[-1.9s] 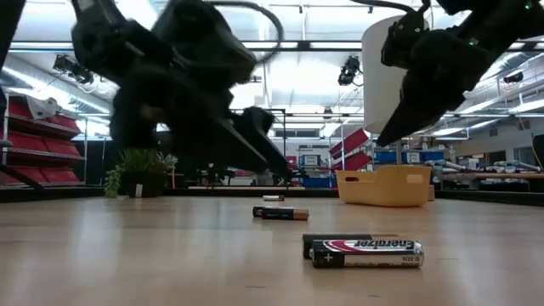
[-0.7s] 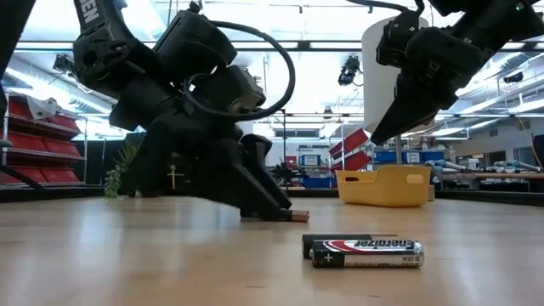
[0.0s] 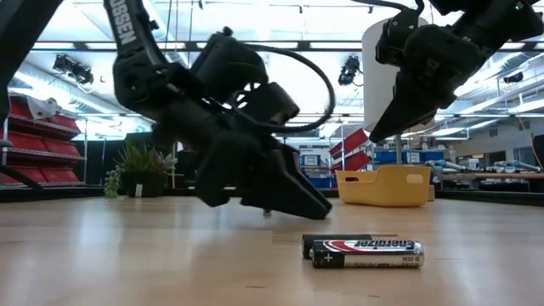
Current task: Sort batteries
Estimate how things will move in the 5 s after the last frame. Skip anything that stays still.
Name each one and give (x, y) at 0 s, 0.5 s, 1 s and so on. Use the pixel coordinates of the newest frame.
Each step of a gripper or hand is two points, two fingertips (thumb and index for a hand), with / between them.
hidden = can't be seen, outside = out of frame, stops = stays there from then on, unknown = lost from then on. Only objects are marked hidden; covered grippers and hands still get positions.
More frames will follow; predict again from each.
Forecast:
black battery with silver end: (267, 209) (247, 207) (261, 207) (269, 206) (270, 207) (271, 207) hidden hidden (271, 207) stops
human hand: outside outside outside (238, 59)/(272, 75) (247, 64)/(288, 82) (240, 151)/(293, 187) (330, 146)/(389, 221) (320, 106)/(335, 183) (259, 55)/(212, 115) outside outside
robot's left gripper: (325, 225)/(320, 232) (308, 145)/(307, 146) (290, 131)/(292, 131) (307, 174)/(309, 175) (308, 155)/(310, 155) (312, 181)/(313, 182) (312, 186)/(312, 187) (314, 188)/(315, 188) (293, 173)/(294, 171) (270, 148)/(270, 146) (261, 124)/(261, 123)
robot's right gripper: (373, 138)/(373, 138) (382, 140)/(382, 140) (369, 130)/(369, 130) (382, 136)/(382, 136) (387, 139)/(387, 139) (386, 138)/(386, 138) (387, 140)/(387, 140) (363, 134)/(363, 134) (329, 152)/(329, 152) (320, 160)/(320, 160) (304, 170)/(304, 170)

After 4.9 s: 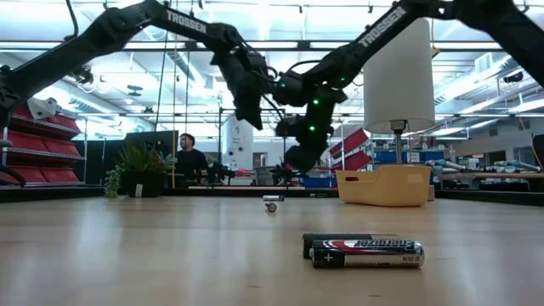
black and copper battery: (318, 196) (318, 196) (321, 196) (329, 197) hidden hidden hidden hidden (360, 199) stops
yellow plastic basket: (383, 186) (383, 186) (383, 186) (383, 186) (383, 186) (383, 186) (383, 186) (385, 186) (395, 186) (426, 186) (445, 186)
robot's left gripper: (262, 129)/(262, 127) (258, 122)/(258, 121) (259, 122)/(259, 120) (255, 122)/(255, 121) (284, 130)/(284, 129) (319, 164)/(319, 164) (315, 160)/(314, 159) (279, 153)/(279, 152) (279, 165)/(279, 165) (285, 163)/(285, 163) (331, 147)/(329, 148)
robot's right gripper: (305, 171)/(305, 171) (317, 183)/(317, 183) (321, 194)/(321, 194) (310, 165)/(310, 165) (354, 105)/(354, 105) (463, 118)/(463, 118) (423, 138)/(423, 138) (403, 153)/(395, 149) (403, 172)/(400, 171) (430, 178)/(430, 178) (444, 149)/(442, 150)

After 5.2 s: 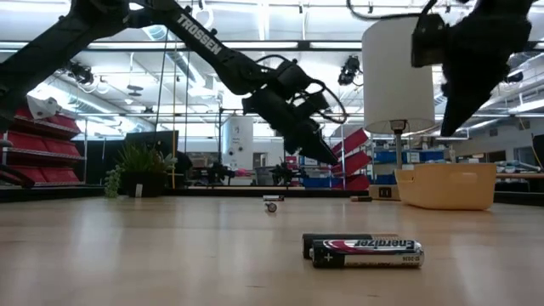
black and copper battery: (361, 199) (361, 199) (361, 199) (359, 199) (362, 199) (360, 199) (365, 176) hidden hidden hidden hidden
robot's left gripper: (336, 159)/(336, 162) (347, 153)/(351, 152) (358, 192)/(364, 192) (354, 197)/(359, 198) (354, 208)/(357, 209) (358, 207)/(359, 207) (359, 176)/(360, 176) (421, 137)/(422, 136) (445, 144)/(448, 144) (420, 145)/(428, 143) (384, 104)/(384, 94)
robot's right gripper: (448, 131)/(447, 134) (451, 91)/(451, 98) (455, 88)/(455, 96) (456, 88)/(456, 96) (457, 85)/(457, 94) (465, 81)/(464, 90) (460, 76)/(459, 84) (485, 70)/(482, 79) outside/(537, 71) outside outside

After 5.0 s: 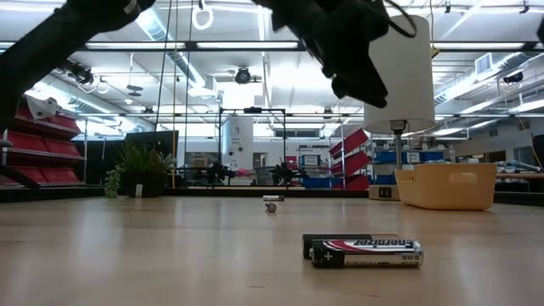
robot's left gripper: (384, 104)/(384, 94) (364, 15)/outside outside outside (204, 13)/(205, 2) (208, 83)/(208, 77) (208, 85)/(207, 79) (209, 86)/(208, 80) (208, 87)/(207, 81) (193, 69)/(190, 59) (185, 65)/(180, 54)

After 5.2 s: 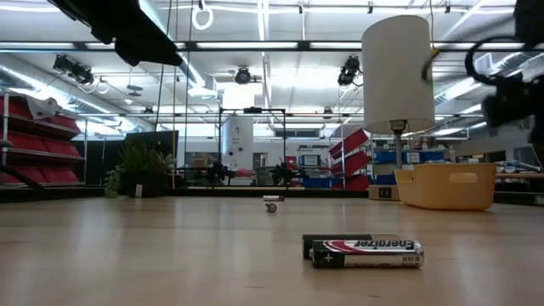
black and silver battery: hidden (395, 106) (264, 67) (216, 37) (213, 33) (215, 35) (216, 37) hidden hidden hidden hidden
robot's left gripper: (182, 63)/(176, 50) (183, 2)/outside (210, 37)/(201, 12) (214, 44)/(205, 18) (216, 35)/(208, 8) (224, 29)/(221, 16) (222, 21)/(221, 16) (201, 21)/(199, 17) (15, 98)/(8, 91) outside outside
robot's right gripper: outside (400, 111)/(400, 112) (267, 70)/(267, 71) (218, 42)/(218, 43) (216, 36)/(216, 36) (216, 36)/(216, 37) (215, 37)/(217, 39) (217, 29)/(228, 42) (232, 60)/(248, 71) (201, 71)/(215, 92) (28, 103)/(63, 119)

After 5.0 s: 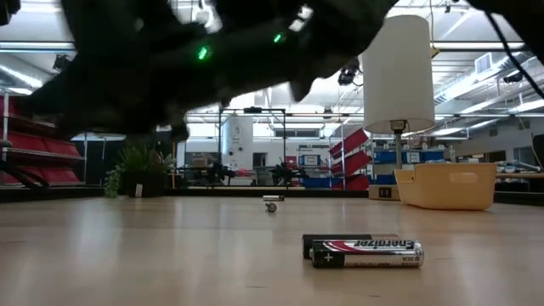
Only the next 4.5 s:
black and copper battery: hidden hidden (2, 217) (3, 215) (5, 214) (7, 213) (8, 213) (11, 213) (24, 210) (37, 208)
robot's right gripper: (28, 103)/(63, 119) outside outside outside outside/(20, 191) (37, 217)/(55, 213) (32, 210)/(53, 206) (30, 209)/(46, 208) (33, 213)/(35, 213) (129, 154)/(130, 155)

